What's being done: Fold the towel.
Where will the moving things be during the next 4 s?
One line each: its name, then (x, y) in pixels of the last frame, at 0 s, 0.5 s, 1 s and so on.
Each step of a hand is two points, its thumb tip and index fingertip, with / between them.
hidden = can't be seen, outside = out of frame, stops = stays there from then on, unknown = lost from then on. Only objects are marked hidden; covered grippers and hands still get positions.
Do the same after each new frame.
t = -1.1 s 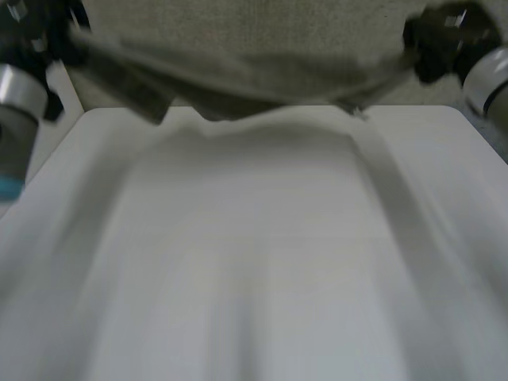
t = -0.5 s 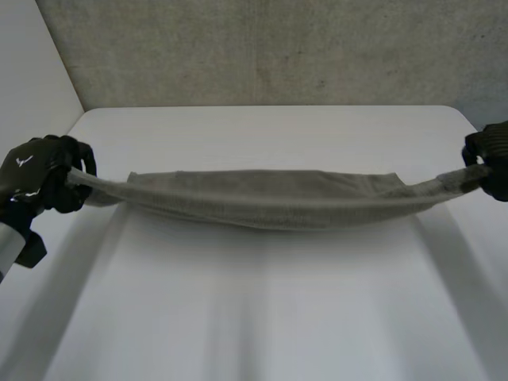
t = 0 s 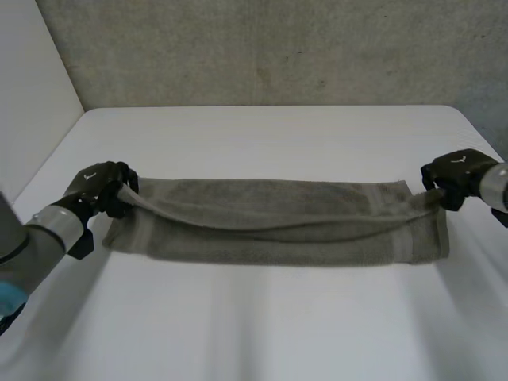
gray towel: (278, 221) (272, 212) (272, 212) (272, 212) (325, 220) (274, 221) (265, 225) (259, 229) (253, 233)
left robot hand: (127, 207)/(136, 190) (152, 198)/(156, 146) (133, 207)/(134, 143) (141, 225)/(141, 154) (142, 230)/(142, 158) (142, 232)/(143, 160) (148, 236)/(149, 164) (173, 222)/(173, 147) (199, 209)/(196, 130)
right robot hand: (445, 202)/(429, 188) (421, 210)/(402, 164) (439, 198)/(418, 141) (418, 256)/(399, 217) (502, 216)/(491, 190) (228, 222)/(214, 196) (330, 252)/(307, 214) (305, 247)/(280, 209) (279, 242)/(254, 203)

